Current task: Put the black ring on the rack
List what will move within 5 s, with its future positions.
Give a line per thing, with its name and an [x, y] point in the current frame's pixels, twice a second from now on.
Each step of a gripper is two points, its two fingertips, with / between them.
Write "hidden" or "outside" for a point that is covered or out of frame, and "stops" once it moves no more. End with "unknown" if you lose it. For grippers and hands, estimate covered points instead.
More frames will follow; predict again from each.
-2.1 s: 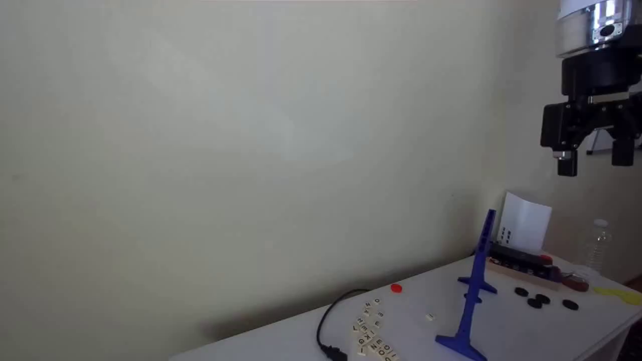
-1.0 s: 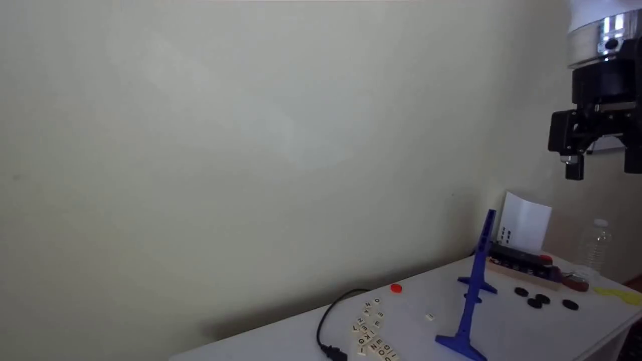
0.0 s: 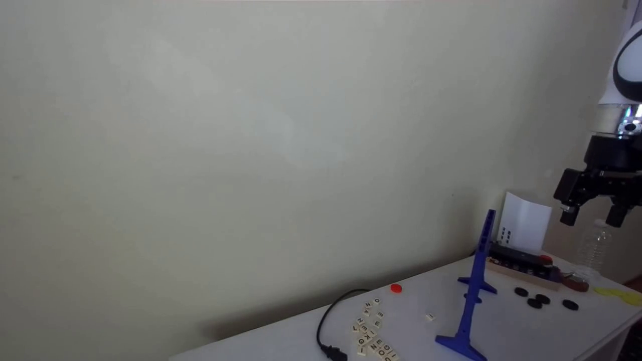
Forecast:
gripper: [611, 224]/[568, 223] [626, 232]/[579, 229] [626, 246]/[578, 244] [600, 259]/[558, 260] [577, 267]/[545, 272] [565, 268]/[540, 276] [557, 264]/[533, 272] [547, 272]/[527, 281] [539, 276]/[521, 285] [530, 280]/[513, 290] [528, 282]/[513, 292]

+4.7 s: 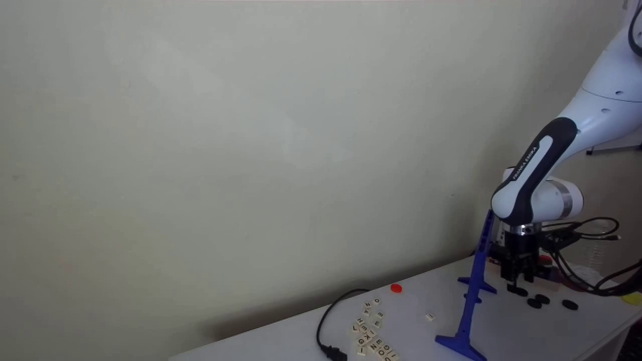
black ring: [521, 292] [521, 292] [521, 292] [521, 292] [521, 292] [521, 292] [521, 292] [521, 291] [521, 290] [525, 285] [525, 272]
gripper: [530, 282]/[513, 291] [527, 282]/[512, 291] [527, 281]/[511, 291] [532, 287]/[520, 296] [530, 287]/[520, 295] [531, 285]/[519, 295] [530, 285]/[518, 295] [528, 287]/[518, 294] [524, 287]/[518, 291] [526, 284]/[520, 288] [538, 270]/[532, 274]

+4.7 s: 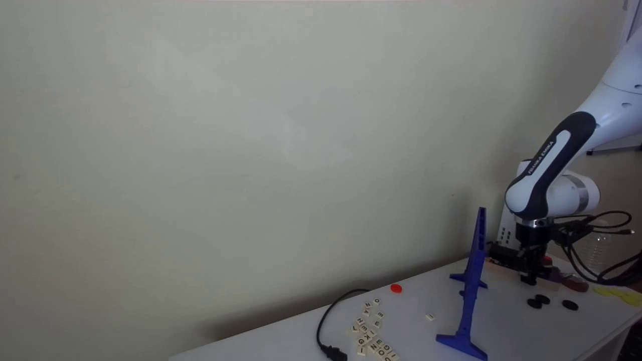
black ring: [529, 281] [523, 264] [516, 247] [515, 232] [512, 222] [507, 216] [502, 210] [498, 203] [494, 201] stops
gripper: [532, 278]/[526, 282] [535, 262]/[530, 266] [517, 243]/[513, 247] [517, 228]/[513, 231] [512, 219]/[510, 223] [506, 212]/[504, 215] [500, 204]/[498, 206] [496, 200]/[495, 201] [493, 200]/[492, 201] stops

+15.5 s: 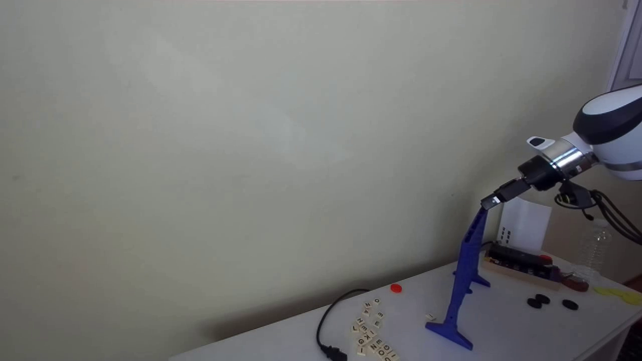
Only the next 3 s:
gripper: [484, 206]/[484, 208] [483, 205]/[484, 208] [484, 198]/[486, 201] [495, 191]/[495, 194] [518, 190]/[511, 193] [546, 199]/[537, 203] [568, 216]/[560, 219]

